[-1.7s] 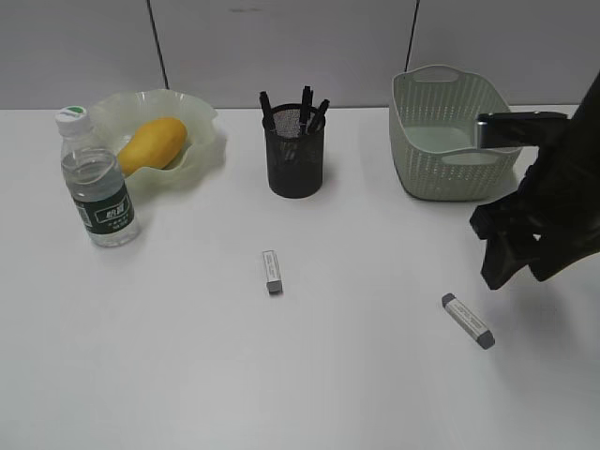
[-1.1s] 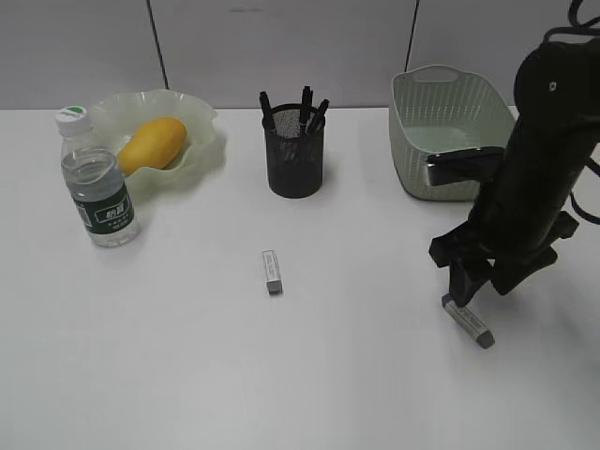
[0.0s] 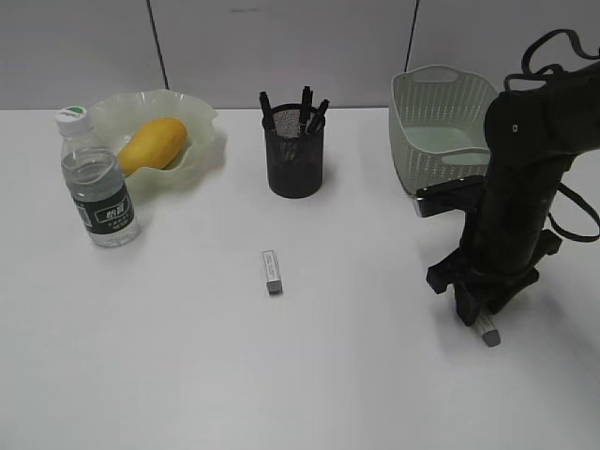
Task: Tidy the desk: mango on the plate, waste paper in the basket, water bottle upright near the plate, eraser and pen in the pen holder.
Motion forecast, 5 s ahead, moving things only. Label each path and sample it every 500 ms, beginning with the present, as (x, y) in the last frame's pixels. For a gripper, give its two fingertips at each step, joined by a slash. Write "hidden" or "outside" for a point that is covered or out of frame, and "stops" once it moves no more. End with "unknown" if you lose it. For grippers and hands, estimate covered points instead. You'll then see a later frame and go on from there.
grey and white eraser: (478, 320) (440, 246) (401, 172) (334, 48) (313, 40) (305, 68) (297, 90) (287, 95) hidden hidden hidden
robot's right gripper: (464, 319)/(490, 309) (462, 319)/(476, 316) (389, 160)/(403, 158) (326, 42)/(339, 39) (305, 34)/(317, 32) (297, 63)/(309, 61) (282, 86)/(294, 84) (274, 93)/(291, 90) (265, 67)/(305, 60) (335, 42)/(381, 40) (515, 88)/(566, 90)

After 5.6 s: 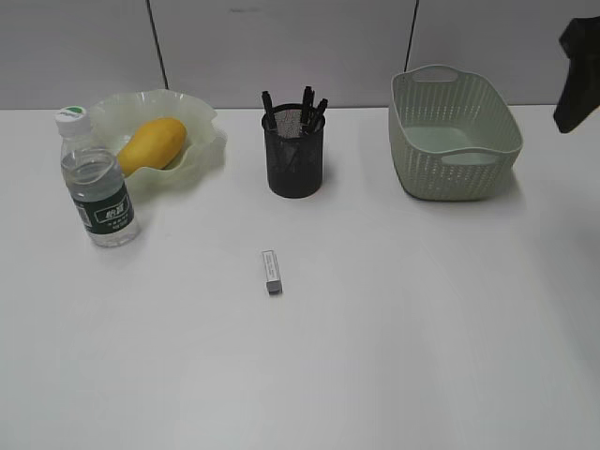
robot's right gripper: (565, 121)/outside outside outside stops

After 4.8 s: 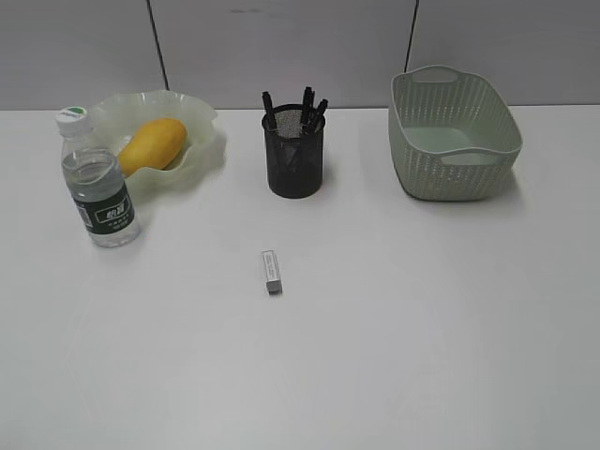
grey and white eraser: (272, 272) (272, 272) (272, 272) (272, 272) (272, 272) (272, 272) (272, 272) (272, 272) (270, 272) (261, 271) (252, 270)
robot's left gripper: outside outside outside outside (13, 220)/(81, 225) (208, 205)/(258, 206) (239, 249)/(283, 249) (248, 249)/(284, 246) (246, 269)/(280, 266) (247, 273)/(276, 273) (248, 277)/(261, 278)

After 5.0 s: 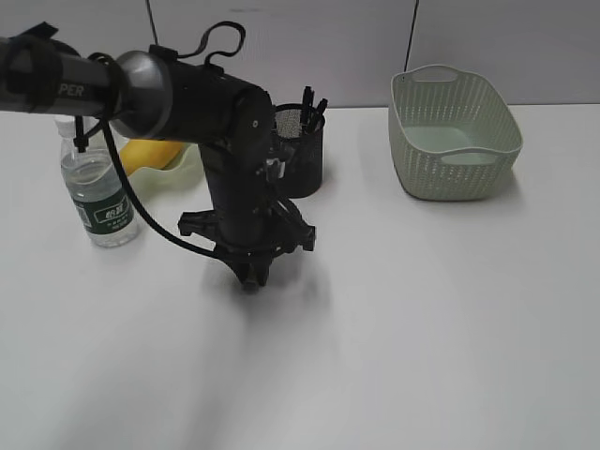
grey and white eraser: (251, 270) (240, 265) (293, 183) (312, 53) (291, 51) (292, 84) (293, 112) hidden hidden hidden hidden
robot's left gripper: (248, 277)/(260, 278) (233, 275)/(246, 278) (286, 184)/(300, 186) (305, 31)/(318, 30) (286, 72)/(298, 73) (295, 88)/(305, 89) (283, 96)/(305, 98) (275, 89)/(306, 91) (212, 33)/(253, 35) outside outside

